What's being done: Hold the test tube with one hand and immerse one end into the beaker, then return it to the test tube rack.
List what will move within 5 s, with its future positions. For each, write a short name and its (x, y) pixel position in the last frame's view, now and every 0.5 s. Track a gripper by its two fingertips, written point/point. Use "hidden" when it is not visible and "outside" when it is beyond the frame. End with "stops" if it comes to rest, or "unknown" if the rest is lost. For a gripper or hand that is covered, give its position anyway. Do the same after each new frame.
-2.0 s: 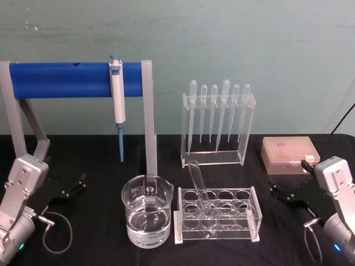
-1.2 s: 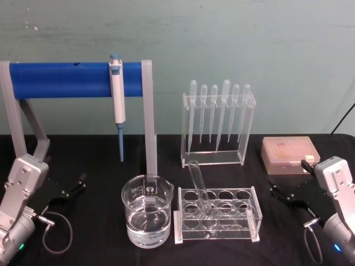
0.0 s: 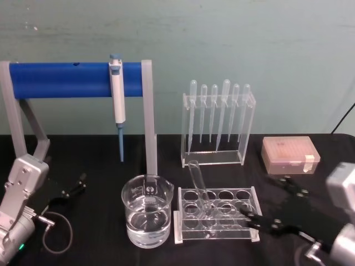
glass test tube: (203, 198) (203, 198) (203, 198) (203, 198) (205, 196) (212, 178) (219, 161) (221, 155) (221, 155) (221, 155) (211, 152)
robot's right gripper: (243, 208)/(269, 179) (188, 196)/(212, 166) (181, 190)/(204, 162) (183, 184)/(201, 163) (188, 176)/(195, 167) (193, 168)/(199, 162) (210, 138)/(217, 132) (212, 131)/(219, 126) stops

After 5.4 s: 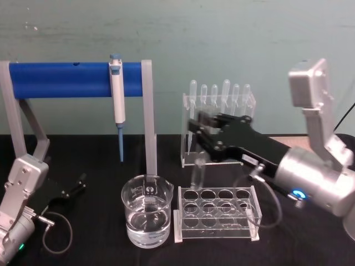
glass test tube: (202, 149) (161, 144) (148, 158) (146, 176) (147, 186) (148, 188) stops
robot's right gripper: (192, 124)/(199, 118) (145, 119)/(152, 112) (134, 133)/(141, 127) (131, 158)/(137, 152) (135, 166)/(141, 160) (135, 169)/(141, 163) stops

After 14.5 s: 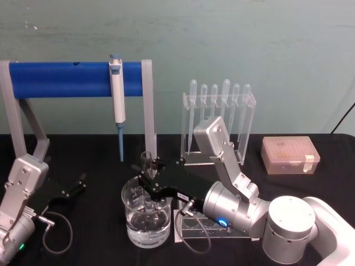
glass test tube: (148, 188) (148, 188) (148, 188) (148, 187) (143, 166) (146, 140) (183, 140) (208, 157) (212, 166) (214, 173) (214, 181)
robot's right gripper: (135, 169)/(141, 163) (135, 169)/(141, 163) (135, 169)/(141, 163) (135, 168)/(142, 162) (129, 145)/(136, 138) (133, 118)/(140, 112) (173, 113)/(180, 107) (197, 137)/(204, 131) (201, 145)/(208, 139) (203, 151)/(210, 145) (204, 159)/(211, 154)

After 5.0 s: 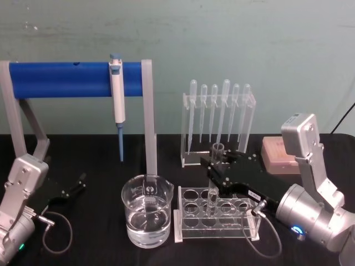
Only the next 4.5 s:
glass test tube: (214, 181) (213, 187) (213, 192) (213, 196) (215, 197) (219, 197) stops
robot's right gripper: (204, 159)/(211, 154) (203, 167)/(209, 161) (203, 171)/(209, 166) (204, 176)/(211, 170) (203, 171)/(224, 154) (237, 149)/(269, 130) (278, 151)/(313, 135) (272, 173)/(305, 155) (271, 181)/(303, 161) (271, 182)/(303, 162)

